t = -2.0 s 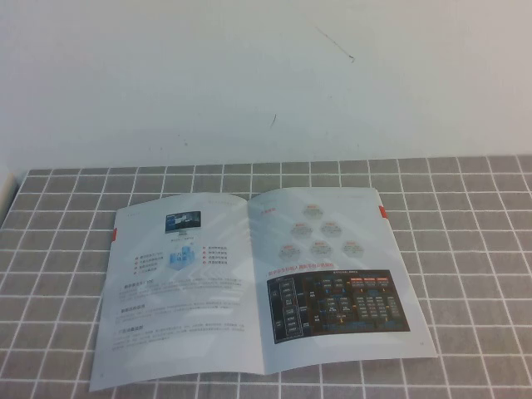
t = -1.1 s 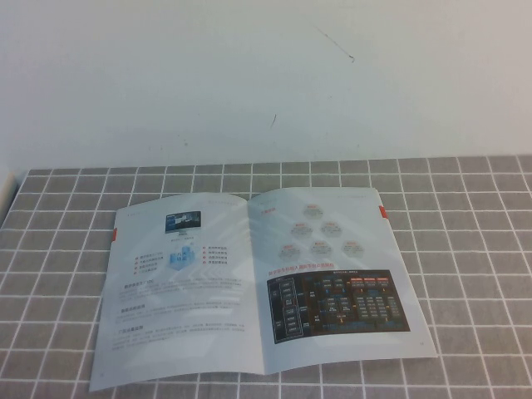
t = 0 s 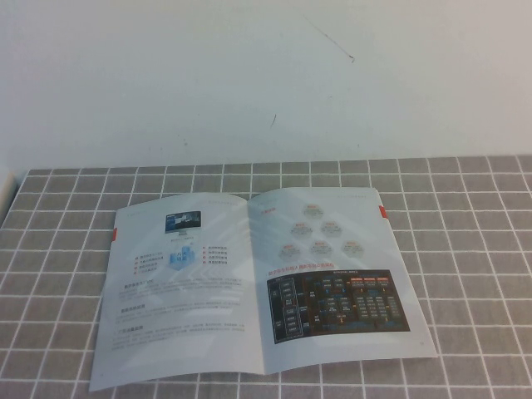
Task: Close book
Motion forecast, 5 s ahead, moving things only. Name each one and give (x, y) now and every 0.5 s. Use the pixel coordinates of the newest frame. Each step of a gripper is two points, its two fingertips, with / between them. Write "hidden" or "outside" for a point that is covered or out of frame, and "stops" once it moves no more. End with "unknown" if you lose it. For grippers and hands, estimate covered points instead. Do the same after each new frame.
white printed booklet: (259, 284) (259, 284) (259, 284) (259, 284) (259, 284) (259, 284) (259, 284) (259, 284) (259, 284) (259, 284) (292, 274)
left gripper: outside outside outside (123, 294)/(122, 308) (130, 276)/(130, 289) (134, 275)/(134, 286) (132, 274)/(134, 284) (129, 268)/(131, 279) (116, 249)/(120, 259) (126, 273)/(129, 283) (194, 249)/(196, 261)
right gripper: outside outside outside (490, 211)/(529, 248) (409, 246)/(436, 273) (370, 276)/(386, 292) (368, 288)/(385, 301) stops

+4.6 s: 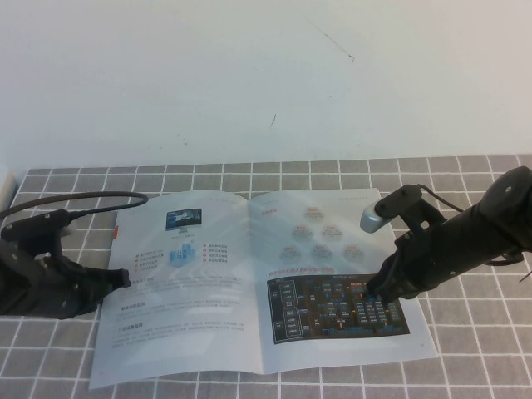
white printed booklet: (259, 284) (300, 272) (335, 266) (343, 283) stops
left gripper: (126, 273)/(129, 283) (211, 243)/(212, 255) (281, 215)/(281, 228) (282, 189)/(285, 209) (205, 165)/(214, 204) (18, 204)/(17, 223) outside outside outside outside outside
right gripper: (368, 288)/(385, 301) (369, 288)/(385, 301) (383, 272)/(396, 287) (429, 228)/(431, 245) (416, 259)/(422, 274) (506, 122)/(510, 158) outside outside outside outside outside

